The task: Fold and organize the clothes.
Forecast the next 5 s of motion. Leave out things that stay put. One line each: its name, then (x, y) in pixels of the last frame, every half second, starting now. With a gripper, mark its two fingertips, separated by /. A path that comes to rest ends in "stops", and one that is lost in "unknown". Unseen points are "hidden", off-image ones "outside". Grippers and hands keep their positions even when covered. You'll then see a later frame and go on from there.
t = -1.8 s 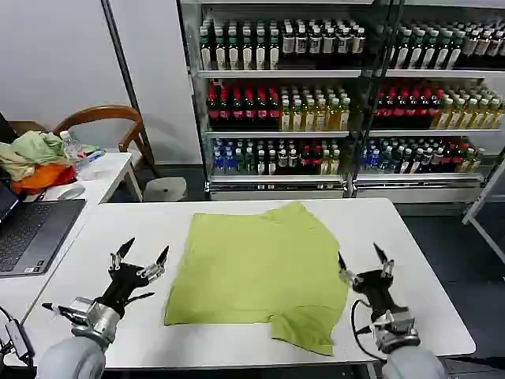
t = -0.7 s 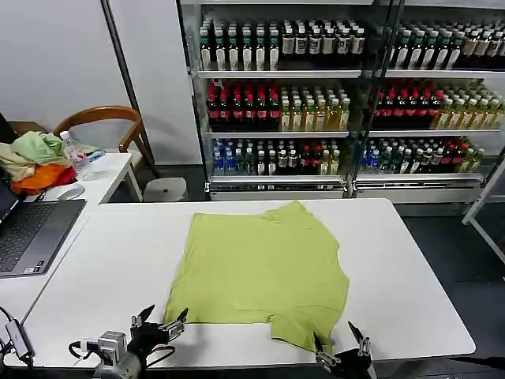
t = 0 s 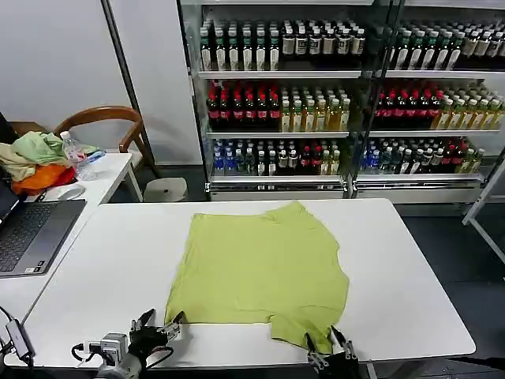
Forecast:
lime green T-shirt: (261, 271) (262, 271) (264, 276) (259, 287) (256, 291) (259, 274) (258, 270) stops
robot's left gripper: (169, 313)/(171, 313) (176, 314)/(177, 314) (176, 318)/(177, 318) (161, 331)/(163, 331) (159, 319)/(160, 319) (167, 292)/(169, 292) (171, 278)/(172, 278) (167, 273)/(183, 275) (162, 269)/(186, 273) (167, 281)/(192, 284) (176, 288)/(179, 288)
robot's right gripper: (317, 337)/(317, 337) (318, 335)/(318, 335) (326, 337)/(326, 337) (329, 347)/(329, 347) (325, 322)/(325, 322) (324, 297)/(324, 297) (321, 285)/(321, 285) (309, 287)/(330, 281) (314, 280)/(339, 274) (321, 294)/(348, 288) (333, 302)/(333, 302)

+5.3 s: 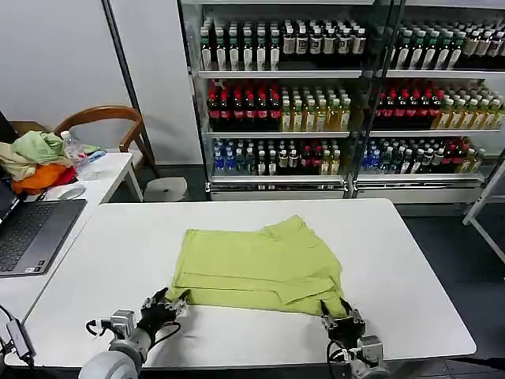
lime green T-shirt: (258, 269) (257, 276) (257, 283) (254, 291) (251, 299) stops
robot's left gripper: (178, 290)/(179, 290) (182, 293)/(183, 293) (178, 303)/(179, 303) (164, 317)/(166, 317) (144, 317)/(172, 322) (138, 281)/(167, 286) (157, 261)/(182, 265) (163, 255)/(186, 258) (173, 255)/(175, 256) (177, 258)/(178, 258) (178, 260)/(179, 260)
robot's right gripper: (332, 305)/(332, 305) (330, 308)/(330, 308) (325, 318)/(325, 318) (326, 327)/(326, 327) (317, 334)/(346, 325) (324, 291)/(353, 284) (302, 248)/(327, 243) (282, 240)/(304, 236) (285, 241)/(285, 241) (285, 241)/(285, 241) (288, 237)/(288, 237)

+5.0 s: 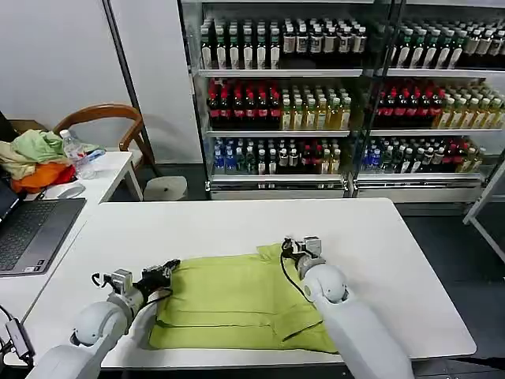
lime green T-shirt: (249, 302) (250, 304) (249, 311) (249, 316) (249, 317) (249, 317) (250, 317) (251, 317) (246, 316) (219, 312) (171, 305)
robot's left gripper: (178, 260)/(179, 260) (176, 262)/(177, 263) (171, 280)/(172, 281) (167, 290)/(168, 290) (161, 293)/(181, 299) (153, 286)/(178, 293) (151, 297)/(178, 297) (169, 308)/(171, 308) (174, 306)/(174, 306) (132, 291)/(133, 290) (88, 274)/(89, 274)
robot's right gripper: (288, 237)/(288, 237) (299, 246)/(299, 246) (305, 267)/(305, 267) (309, 278)/(309, 278) (314, 282)/(314, 282) (301, 297)/(327, 289) (316, 290)/(345, 283) (324, 285)/(354, 279) (330, 284)/(360, 278) (332, 282)/(362, 277) (333, 280)/(363, 275)

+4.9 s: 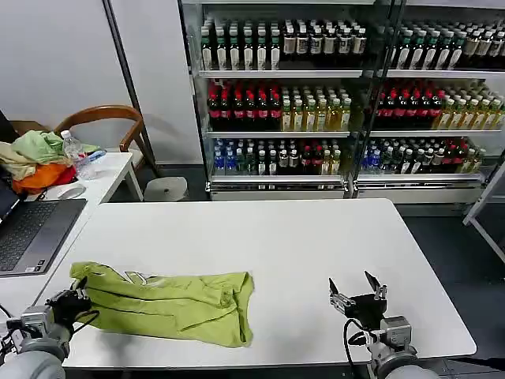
lime green T-shirt: (166, 305) (193, 306) (202, 308) (204, 309) (204, 309) (204, 309) (204, 309) (188, 304) (147, 292) (121, 279) (180, 282)
robot's left gripper: (83, 276)/(85, 276) (152, 275)/(154, 275) (210, 285)/(211, 286) (219, 278)/(245, 286) (203, 266)/(230, 272) (157, 283)/(184, 284) (165, 295)/(166, 295) (171, 297)/(173, 296) (141, 273)/(142, 273) (102, 250)/(103, 250) (207, 267)/(209, 267)
robot's right gripper: (332, 279)/(363, 274) (339, 284)/(370, 278) (348, 287)/(379, 281) (348, 287)/(379, 281) (343, 283)/(374, 277) (344, 279)/(374, 273) (346, 276)/(377, 270) (346, 276)/(376, 270) (346, 270)/(376, 263) (344, 268)/(374, 262) (350, 275)/(381, 268)

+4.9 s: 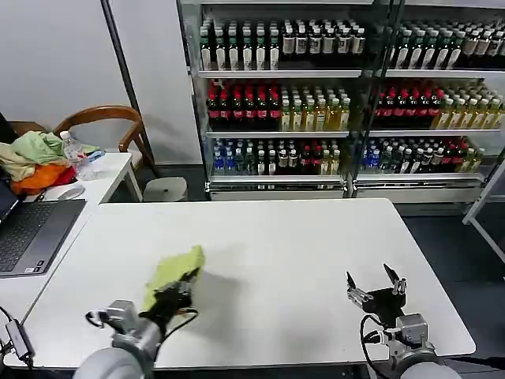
lime green T-shirt: (174, 282) (206, 281) (235, 284) (241, 285) (241, 285) (241, 285) (237, 284) (245, 280) (262, 275) (271, 273) (277, 272)
robot's left gripper: (195, 268)/(196, 268) (232, 262)/(233, 262) (237, 248)/(261, 243) (186, 232)/(212, 229) (147, 241)/(175, 239) (139, 247)/(168, 245) (137, 250)/(167, 248) (138, 251)/(167, 249) (141, 252)/(170, 250) (143, 253)/(172, 252) (143, 254)/(172, 253)
robot's right gripper: (350, 274)/(381, 267) (354, 273)/(386, 267) (353, 270)/(384, 264) (307, 273)/(335, 268) (264, 287)/(289, 283) (273, 282)/(273, 282) (267, 280)/(267, 280) (276, 264)/(276, 264) (294, 261)/(294, 261) (303, 262)/(303, 262) (308, 264)/(309, 264)

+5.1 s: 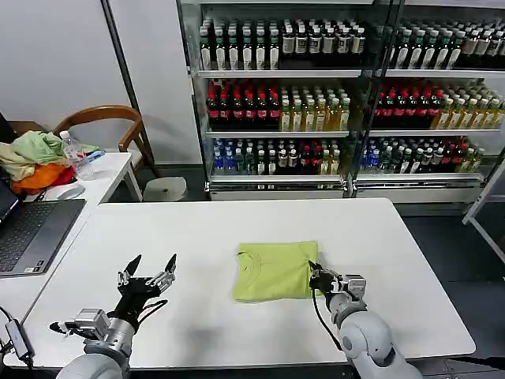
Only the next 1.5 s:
robot's left gripper: (144, 254)/(173, 253) (151, 249)/(180, 251) (156, 234)/(185, 240) (154, 222)/(184, 230)
robot's right gripper: (298, 263)/(322, 263) (316, 255)/(341, 251) (346, 232)/(374, 228) (353, 226)/(381, 220)

